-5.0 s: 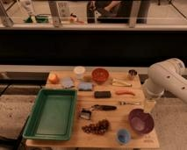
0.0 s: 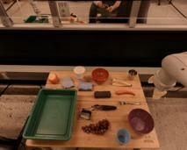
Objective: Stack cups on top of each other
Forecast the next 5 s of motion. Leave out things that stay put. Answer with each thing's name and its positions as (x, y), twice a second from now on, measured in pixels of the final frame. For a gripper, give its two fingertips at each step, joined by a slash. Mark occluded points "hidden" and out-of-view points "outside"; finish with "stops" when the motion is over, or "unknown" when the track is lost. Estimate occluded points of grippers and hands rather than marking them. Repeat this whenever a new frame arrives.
robot's right gripper: (155, 99)/(149, 81) (159, 99)/(151, 78) (159, 94)/(153, 77) (160, 89)/(156, 78) (162, 89)/(156, 75) (163, 81)/(159, 74) (162, 79)/(159, 72) (166, 77)/(161, 70) (168, 75)/(162, 66) (168, 81)/(154, 62) (162, 81)/(145, 61)

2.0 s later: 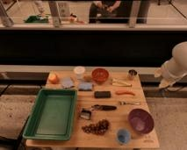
robot's right gripper: (162, 89)/(156, 75) (163, 81)/(159, 74) (162, 79)/(159, 72) (166, 77)/(161, 70) (168, 75)/(162, 66) (168, 81)/(154, 62) (162, 81)/(145, 61) (154, 82)/(138, 64) (149, 84)/(133, 66) (146, 84)/(131, 68) (145, 83)/(132, 67)

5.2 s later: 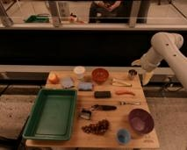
robot's right gripper: (144, 83)/(132, 66) (142, 84)/(133, 67) (140, 83)/(132, 67) (139, 83)/(129, 67) (139, 83)/(130, 67) (140, 85)/(131, 69) (139, 86)/(131, 69) (137, 87)/(130, 71) (137, 86)/(131, 70) (136, 85)/(131, 69) (136, 84)/(131, 69)

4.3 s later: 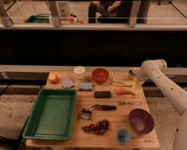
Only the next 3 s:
robot's right gripper: (137, 85)/(131, 69) (136, 85)/(131, 69) (136, 84)/(132, 69) (136, 83)/(133, 71) (137, 84)/(133, 71) (138, 81)/(136, 73) (138, 81)/(136, 73)

